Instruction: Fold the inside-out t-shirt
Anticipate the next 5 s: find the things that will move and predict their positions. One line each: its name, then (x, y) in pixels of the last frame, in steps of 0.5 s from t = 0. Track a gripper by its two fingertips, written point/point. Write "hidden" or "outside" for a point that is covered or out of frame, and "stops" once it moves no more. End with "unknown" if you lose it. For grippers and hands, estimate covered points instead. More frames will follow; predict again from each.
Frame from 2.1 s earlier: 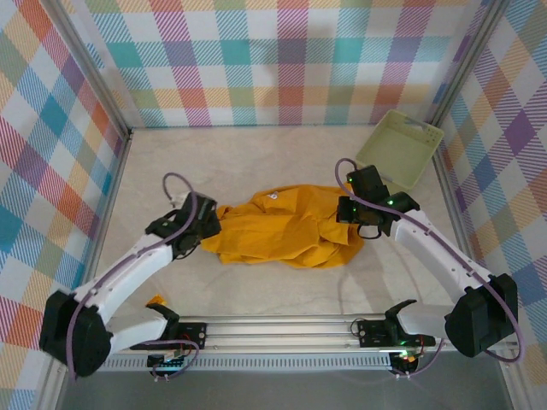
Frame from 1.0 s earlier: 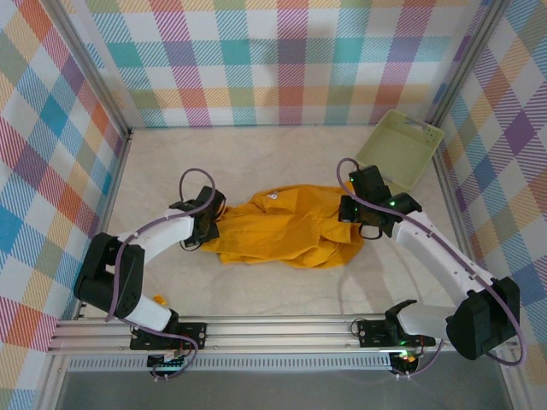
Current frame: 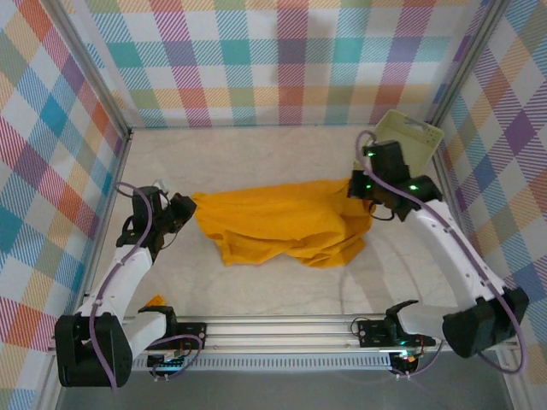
robot's left gripper: (193, 203)/(193, 203) (194, 214)/(194, 214) (193, 217)/(193, 217) (178, 237)/(181, 233) (197, 216)/(220, 208) (275, 220)/(300, 231) (276, 212)/(291, 216) (285, 211)/(285, 211) (287, 213)/(288, 214) (285, 217)/(286, 217) (260, 218)/(269, 219)
robot's right gripper: (355, 182)/(355, 182) (305, 210)/(312, 209) (319, 229)/(330, 227) (338, 221)/(339, 221) (315, 218)/(316, 218) (314, 220)/(314, 220) (315, 222)/(316, 222) (318, 221)/(318, 221) (331, 221)/(341, 222) (315, 237)/(326, 234) (309, 240)/(317, 239)

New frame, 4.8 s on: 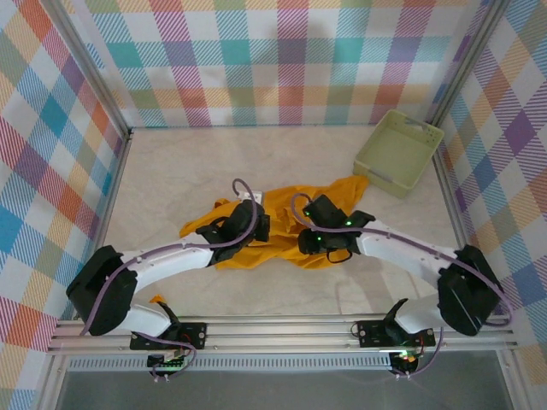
robot's left gripper: (261, 217)/(265, 218) (276, 218)/(291, 220) (286, 219)/(299, 221) (285, 221)/(298, 224) (284, 221)/(297, 224) (285, 218)/(297, 220) (286, 218)/(296, 220) (287, 221)/(289, 221) (288, 223)/(288, 223) (295, 223)/(295, 223) (295, 223)/(295, 223)
robot's right gripper: (303, 244)/(312, 243) (320, 228)/(330, 228) (325, 227)/(333, 227) (327, 226)/(332, 226) (331, 221)/(332, 221) (321, 237)/(321, 237) (305, 248)/(306, 248) (316, 250)/(318, 250) (323, 258)/(337, 255) (308, 245)/(333, 241) (322, 233)/(346, 235)

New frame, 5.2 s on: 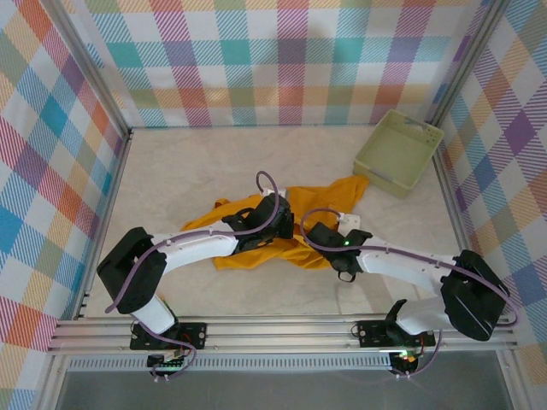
robot's left gripper: (289, 220)/(289, 220) (289, 221)/(290, 221) (277, 232)/(283, 232) (273, 234)/(282, 235) (291, 227)/(291, 227) (300, 222)/(300, 222) (296, 221)/(296, 221) (291, 226)/(298, 227) (273, 240)/(287, 243) (274, 239)/(286, 240) (261, 236)/(274, 236)
robot's right gripper: (336, 244)/(359, 247) (330, 251)/(332, 251) (321, 260)/(321, 260) (324, 263)/(336, 263) (307, 252)/(331, 248) (305, 233)/(328, 228) (323, 239)/(338, 238) (324, 264)/(325, 264) (309, 252)/(309, 252) (296, 241)/(296, 240) (294, 242)/(299, 241)

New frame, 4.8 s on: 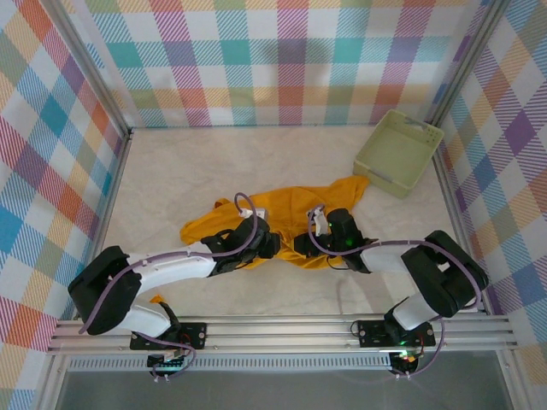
robot's left gripper: (263, 239)/(276, 239) (262, 236)/(274, 236) (262, 238)/(274, 238) (270, 242)/(280, 243) (291, 239)/(298, 240) (293, 239)/(300, 241) (294, 239)/(301, 240) (296, 241)/(302, 243) (299, 243)/(301, 244) (298, 243)/(298, 243) (286, 238)/(286, 238)
robot's right gripper: (291, 243)/(294, 242) (300, 241)/(304, 241) (294, 240)/(299, 239) (305, 236)/(305, 236) (299, 239)/(300, 239) (300, 240)/(300, 240) (302, 239)/(302, 239) (304, 238)/(304, 237) (303, 238)/(303, 238) (304, 238)/(305, 238) (305, 243)/(316, 240)

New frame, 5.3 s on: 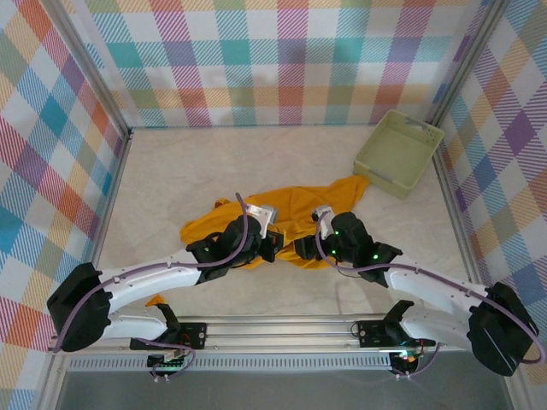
orange t-shirt: (282, 227) (282, 227) (282, 227) (282, 227) (282, 227) (282, 227) (282, 223) (280, 215) (275, 232) stops
robot's left gripper: (283, 237)/(283, 237) (284, 233)/(284, 233) (251, 223)/(264, 226) (175, 245)/(192, 233) (181, 243)/(191, 233) (190, 235)/(192, 232) (181, 209)/(182, 209) (157, 181)/(157, 181) (158, 244)/(158, 244) stops
robot's right gripper: (295, 241)/(311, 233) (286, 243)/(300, 232) (303, 239)/(313, 235) (293, 234)/(309, 228) (282, 232)/(301, 225) (274, 230)/(288, 224) (323, 189)/(324, 189) (379, 176)/(380, 176) (302, 261)/(315, 257) (313, 245)/(331, 241) (305, 252)/(319, 248)

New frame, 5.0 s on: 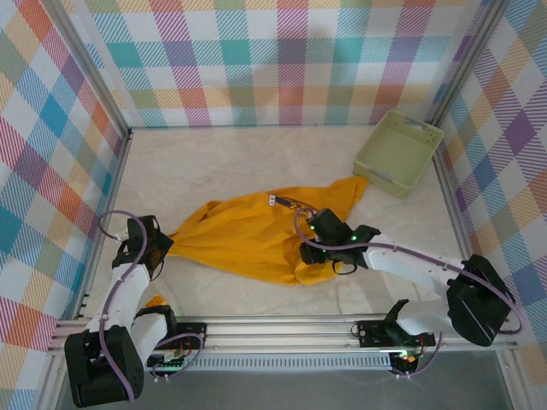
orange t-shirt: (274, 232) (274, 227) (272, 218) (268, 212) (268, 229) (268, 229) (268, 229) (268, 227) (272, 220) (273, 223) (272, 236)
robot's left gripper: (158, 245)/(159, 245) (159, 243)/(159, 243) (137, 200)/(137, 199) (141, 188)/(141, 187) (162, 224)/(162, 224) (161, 223)/(161, 223) (161, 224)/(161, 224) (164, 224)/(164, 224) (160, 218)/(160, 218) (148, 201)/(148, 201) (166, 241)/(166, 241)
robot's right gripper: (305, 252)/(319, 248) (315, 236)/(316, 236) (372, 173)/(373, 173) (357, 176)/(358, 176) (341, 229)/(355, 230) (321, 235)/(333, 234) (321, 237)/(332, 237) (330, 237)/(331, 237) (357, 201)/(358, 201) (369, 188)/(370, 189) (346, 255)/(355, 257)

